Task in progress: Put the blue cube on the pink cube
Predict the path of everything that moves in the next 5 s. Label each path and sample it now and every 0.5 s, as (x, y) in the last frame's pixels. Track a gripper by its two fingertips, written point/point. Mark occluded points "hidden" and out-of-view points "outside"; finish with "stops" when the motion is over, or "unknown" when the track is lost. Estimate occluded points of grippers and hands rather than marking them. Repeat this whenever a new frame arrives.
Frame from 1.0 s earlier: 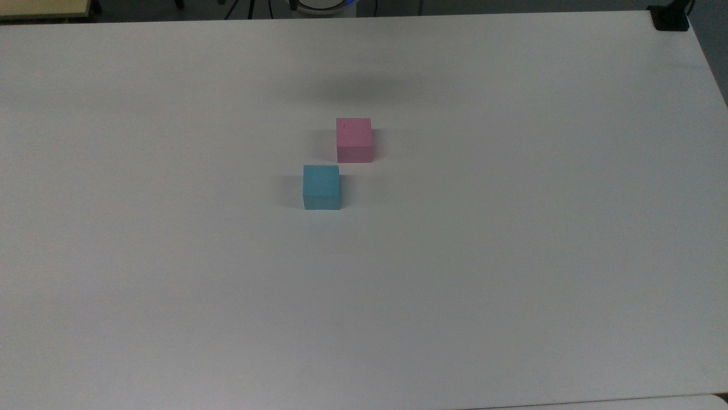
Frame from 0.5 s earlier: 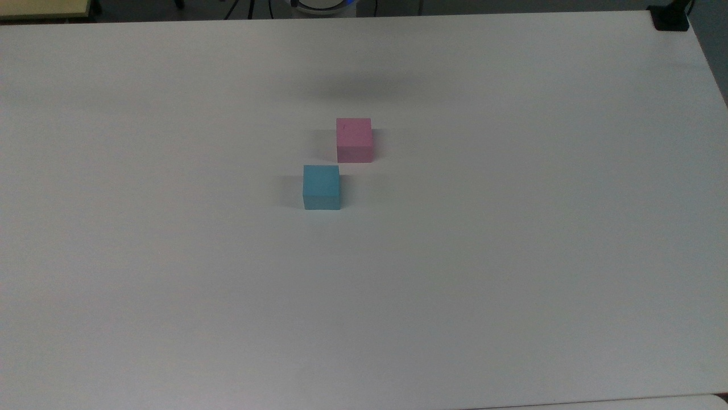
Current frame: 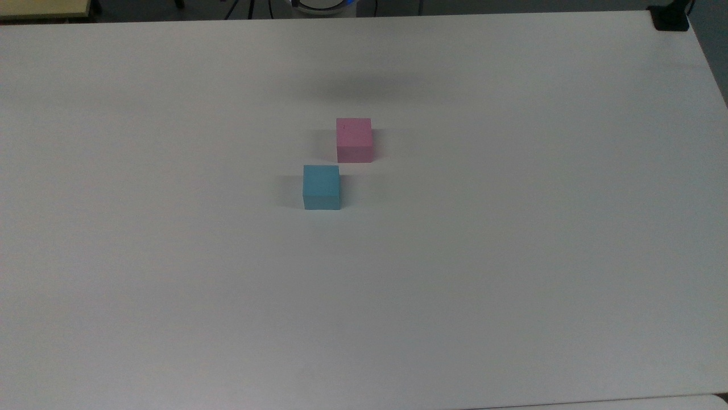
black robot gripper: outside outside outside outside outside outside outside (254, 102)/(315, 101) (286, 159)/(343, 161) (294, 179)/(346, 184) (300, 172)/(341, 177)

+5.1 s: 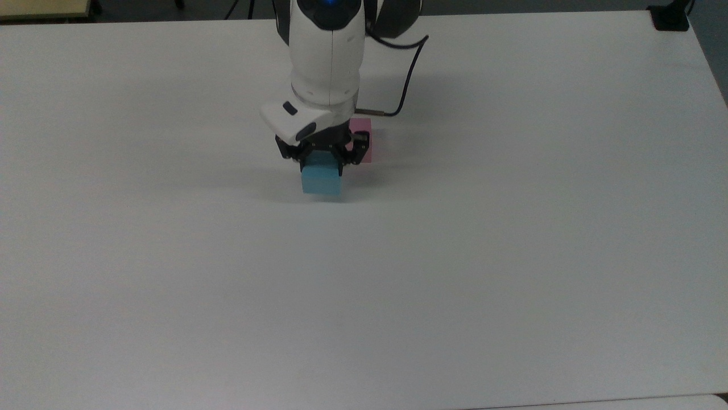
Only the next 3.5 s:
blue cube: (321, 172) (326, 113) (336, 111) (350, 117) (360, 117) stops
black robot gripper: (301, 171)/(340, 175) (307, 114)/(346, 116) (317, 111)/(355, 113) (331, 117)/(368, 119) (337, 114)/(381, 117) (328, 110)/(384, 115) outside outside

